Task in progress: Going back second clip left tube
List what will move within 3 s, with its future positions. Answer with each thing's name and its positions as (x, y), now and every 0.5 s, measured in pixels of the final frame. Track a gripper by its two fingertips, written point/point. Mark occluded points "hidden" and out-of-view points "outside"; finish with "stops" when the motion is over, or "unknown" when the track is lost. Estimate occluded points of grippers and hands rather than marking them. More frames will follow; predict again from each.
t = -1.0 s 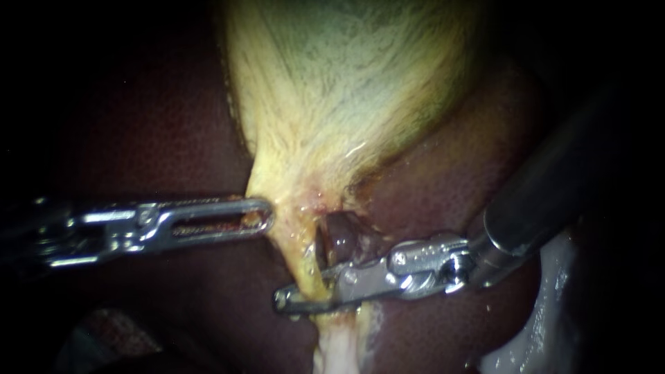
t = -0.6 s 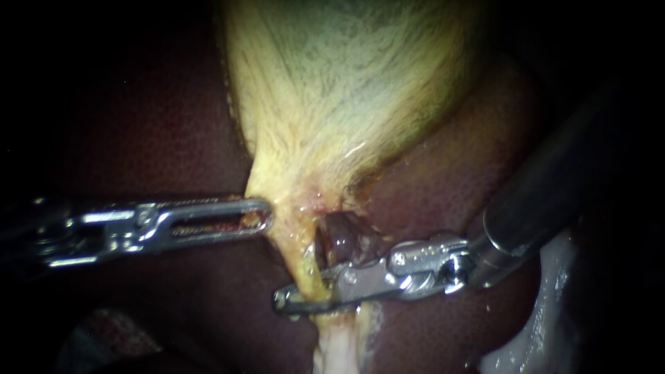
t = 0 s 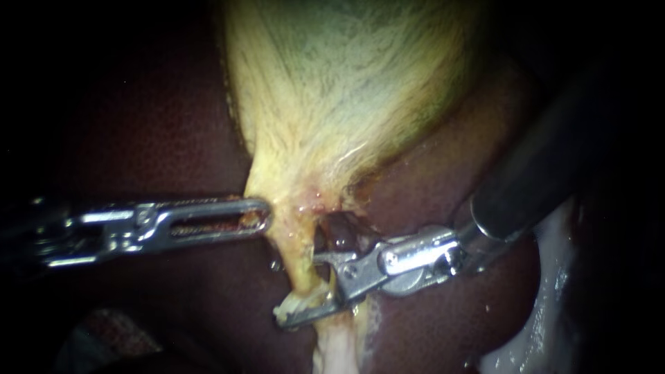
white surgical clip: (303, 304) (304, 306) (298, 326) (304, 313) (311, 299) stops
right gripper: (271, 265)/(279, 324) (270, 266)/(281, 327) (262, 290)/(279, 349) (290, 267)/(304, 327) (318, 244)/(328, 304) (380, 214)/(391, 280) (409, 190)/(419, 259)

